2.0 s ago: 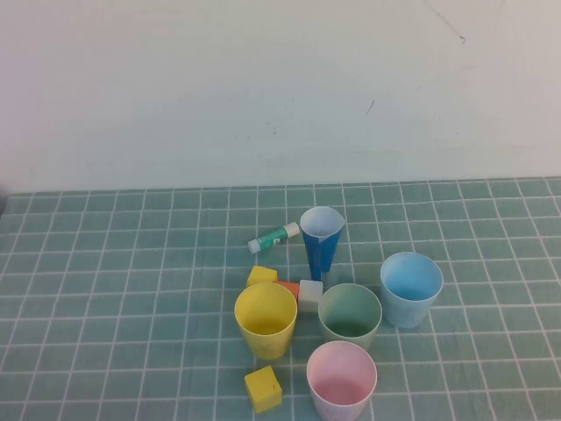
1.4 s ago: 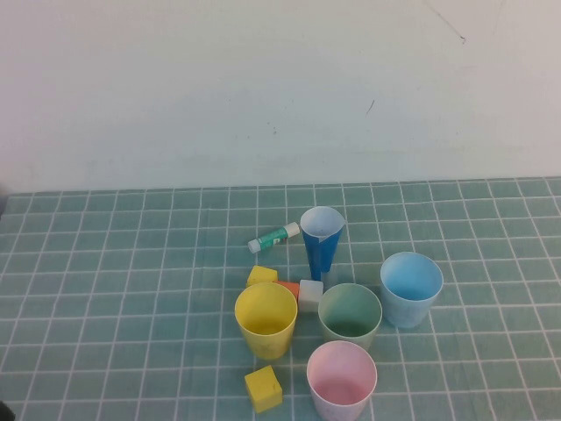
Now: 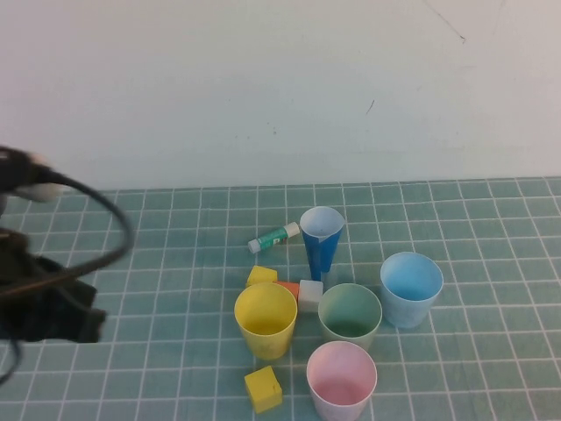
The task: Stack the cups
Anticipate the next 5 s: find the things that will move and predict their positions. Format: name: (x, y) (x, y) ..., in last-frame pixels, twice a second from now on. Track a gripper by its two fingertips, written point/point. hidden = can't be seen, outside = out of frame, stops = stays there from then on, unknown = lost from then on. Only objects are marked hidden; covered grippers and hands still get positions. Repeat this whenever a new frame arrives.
yellow cup: (266, 320) (266, 320) (266, 320) (264, 317) (257, 301) (292, 322) (338, 353) (341, 374) stops
robot's left gripper: (101, 304)/(101, 304) (185, 290)/(208, 304) (236, 281)/(273, 300) (241, 308)/(271, 320) (264, 309)/(265, 309) (287, 286)/(287, 286) (335, 345)/(335, 346) (331, 351)/(353, 369) (306, 300)/(311, 303) (208, 375)/(208, 375) (147, 405)/(148, 406)

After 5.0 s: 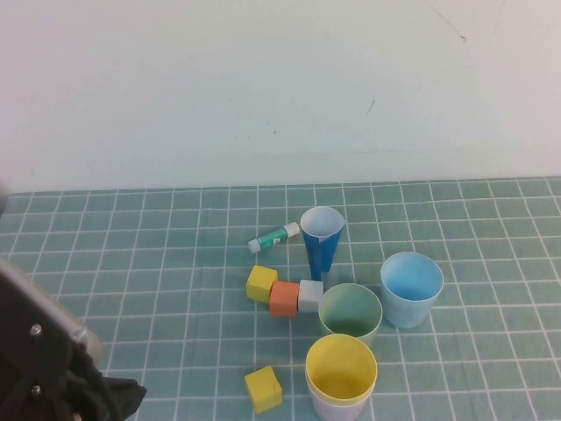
light blue cup: (411, 289) (411, 289) (411, 289) (445, 239) (487, 175) (400, 223) (360, 279) (367, 277) (373, 274) (365, 287) (353, 304)
green cup: (350, 320) (350, 320) (350, 320) (350, 320) (350, 320) (350, 320) (350, 320) (359, 303) (367, 285) (361, 295) (350, 312)
robot's left gripper: (147, 405)/(148, 406) (144, 409)/(145, 409) (137, 419)/(137, 419) (132, 413)/(132, 414) (132, 413)/(132, 413) (127, 419)/(127, 419) (127, 419)/(127, 419) (122, 414)/(122, 414) (116, 418)/(116, 419) outside (110, 415)/(110, 416)
robot's right gripper: outside (463, 267)/(467, 263) (412, 269)/(443, 251) (412, 284)/(413, 283) (503, 167)/(505, 166) (415, 209)/(416, 208) (373, 267)/(375, 266) (359, 283)/(380, 267) (374, 308)/(378, 305) (402, 236)/(406, 231) (353, 303)/(356, 298)

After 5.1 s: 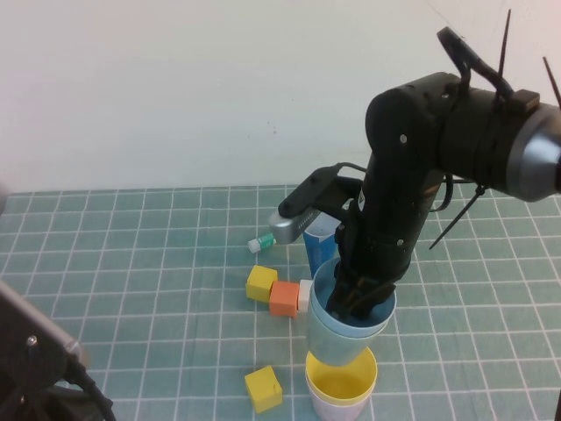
light blue cup: (351, 307) (351, 316) (347, 339) (343, 360) stops
green cup: (348, 316) (349, 325) (346, 347) (342, 367) stops
robot's left gripper: (110, 415)/(110, 415) (109, 412)/(109, 412) (109, 410)/(109, 410) (108, 409)/(108, 409) (40, 390)/(40, 390) (63, 417)/(63, 417) outside stops
robot's right gripper: (354, 309)/(358, 304) (356, 320)/(360, 315) (364, 340)/(368, 335) (349, 318)/(361, 302) (426, 275)/(426, 275) outside outside outside outside outside outside

